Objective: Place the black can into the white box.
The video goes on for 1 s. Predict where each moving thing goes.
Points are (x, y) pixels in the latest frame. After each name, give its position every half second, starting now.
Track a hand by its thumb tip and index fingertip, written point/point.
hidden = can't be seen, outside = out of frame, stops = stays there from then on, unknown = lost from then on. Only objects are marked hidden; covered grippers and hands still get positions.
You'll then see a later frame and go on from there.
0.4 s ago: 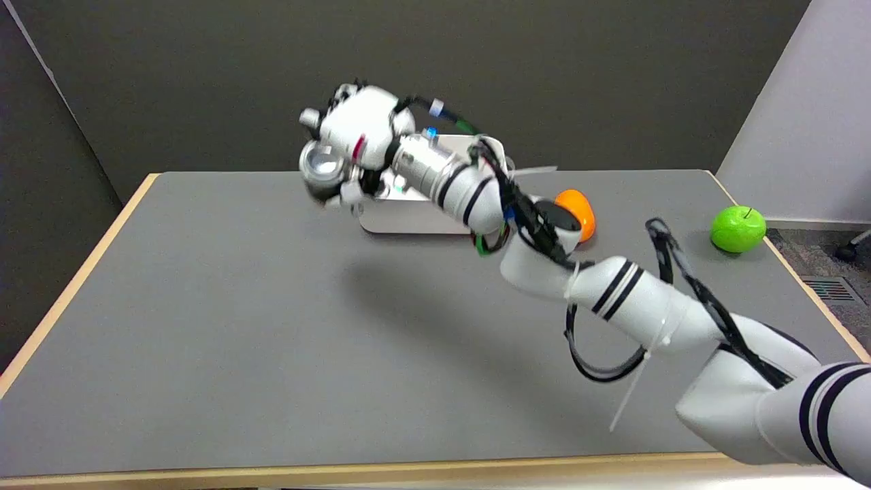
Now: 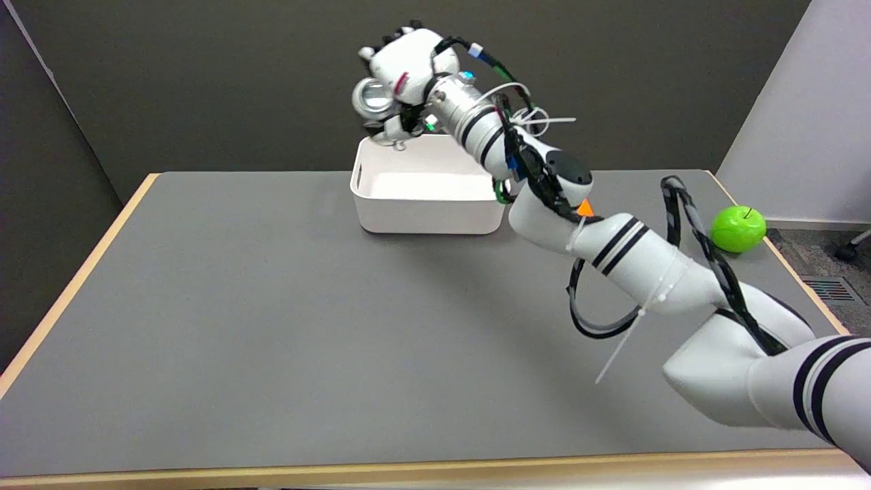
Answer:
black can: (378, 108) (450, 146) (471, 169)
white robot hand: (373, 135)/(366, 64) (446, 169)/(448, 112) (427, 161)/(441, 98)

